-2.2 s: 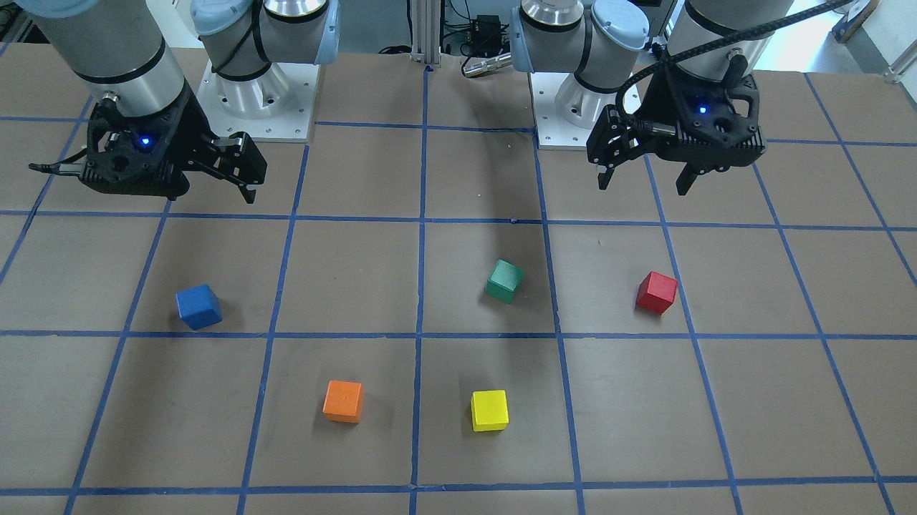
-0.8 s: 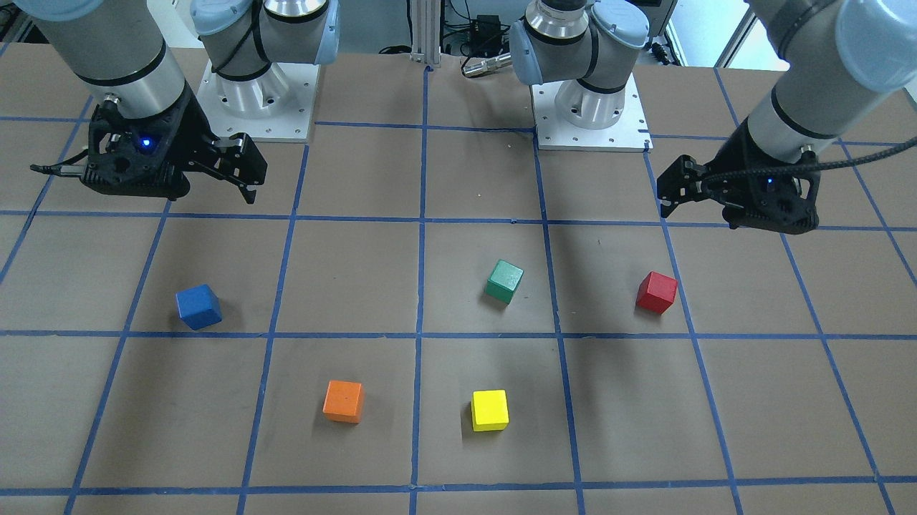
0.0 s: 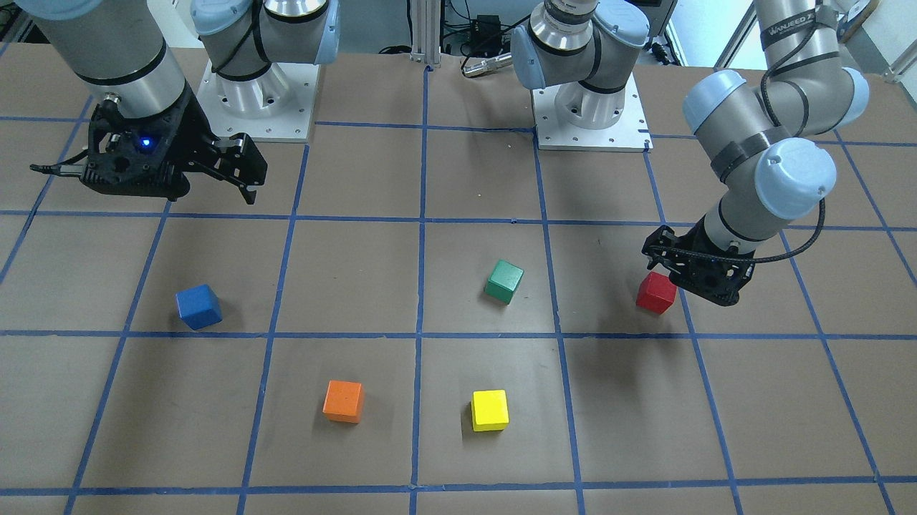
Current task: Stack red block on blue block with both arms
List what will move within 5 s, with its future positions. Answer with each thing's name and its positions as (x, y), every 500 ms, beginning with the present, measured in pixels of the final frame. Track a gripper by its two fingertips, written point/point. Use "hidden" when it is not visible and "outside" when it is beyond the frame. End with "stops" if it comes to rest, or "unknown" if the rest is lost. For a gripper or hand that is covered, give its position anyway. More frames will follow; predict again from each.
red block: (656, 292) (658, 295) (659, 298) (661, 300) (576, 303) (491, 306) (429, 310) (425, 320) (421, 329) (418, 336) (418, 336)
robot's left gripper: (698, 288)/(649, 265) (677, 298)/(633, 275) (667, 301)/(635, 284) (673, 304)/(644, 293) (613, 310)/(581, 301) (492, 304)/(461, 297) (440, 317)/(409, 314) (434, 330)/(403, 328) (466, 329)/(409, 325) (581, 280)/(517, 263) (644, 202)/(575, 180)
robot's right gripper: (251, 200)/(181, 197) (251, 200)/(181, 197) (251, 199)/(181, 197) (251, 199)/(181, 196) (251, 200)/(181, 197) (251, 200)/(181, 197) (249, 202)/(179, 199) (251, 207)/(181, 203) (256, 217)/(187, 213) (265, 242)/(197, 240) (308, 269)/(242, 268)

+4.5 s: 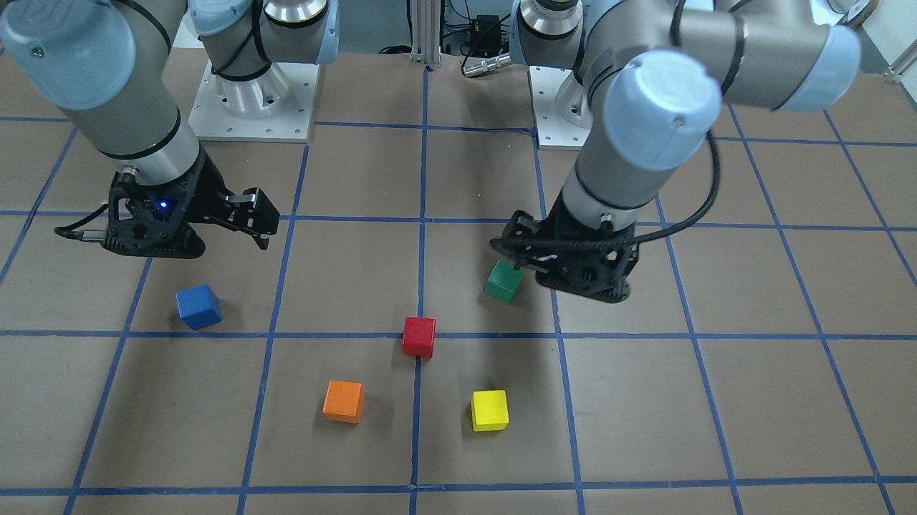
red block: (418, 336) (418, 336) (418, 336) (418, 336) (418, 336) (418, 336) (418, 336) (418, 338) (413, 340) (369, 331) (316, 321)
robot's left gripper: (581, 280)/(517, 263) (644, 202)/(575, 180) (655, 191)/(584, 178) (653, 173)/(584, 167) stops
robot's right gripper: (265, 242)/(197, 240) (308, 269)/(242, 268) (350, 290)/(287, 290) (397, 308)/(337, 309) (432, 318)/(374, 322) (436, 326)/(381, 328) (437, 330)/(383, 331) (445, 331)/(393, 331) (436, 334)/(404, 333) (424, 331)/(392, 330) (328, 316)/(291, 314)

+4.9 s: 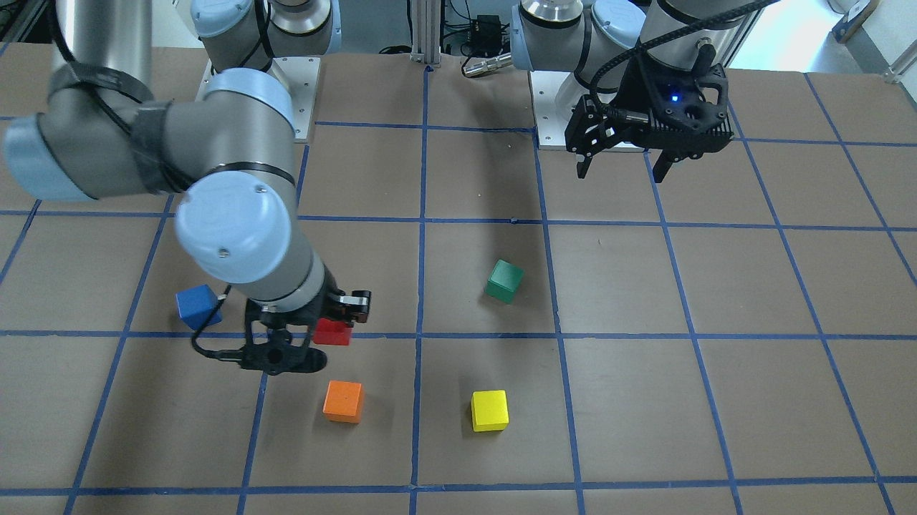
red block: (332, 325) (240, 305) (182, 294) stops
robot's right gripper: (351, 320)/(315, 318) (250, 294)/(212, 298) (187, 287)/(151, 295) (183, 293)/(147, 302) (197, 291)/(162, 300) (203, 288)/(170, 297) (202, 290)/(169, 299) (202, 290)/(169, 299) (202, 290)/(169, 300) (203, 290)/(167, 301) (203, 286)/(146, 301)

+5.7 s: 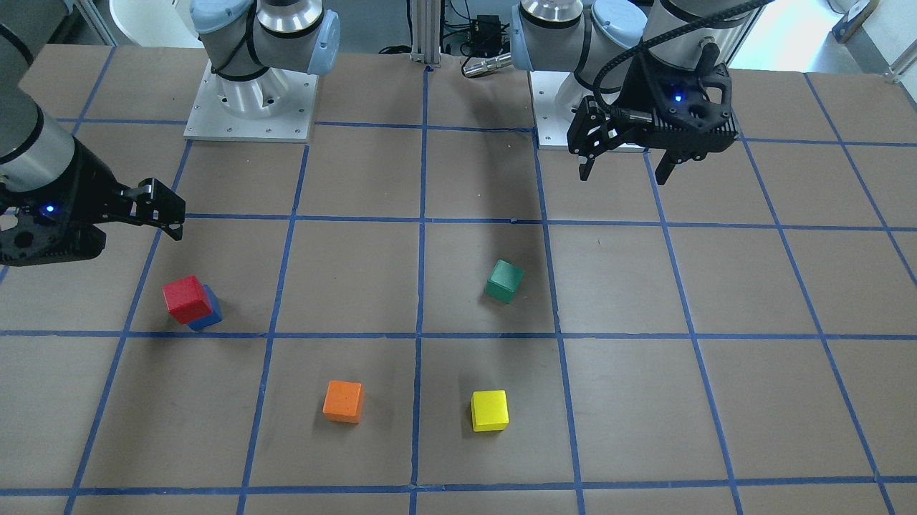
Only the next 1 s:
robot's right gripper: (181, 236)/(111, 243) (254, 224)/(182, 226) (270, 220)/(199, 222)

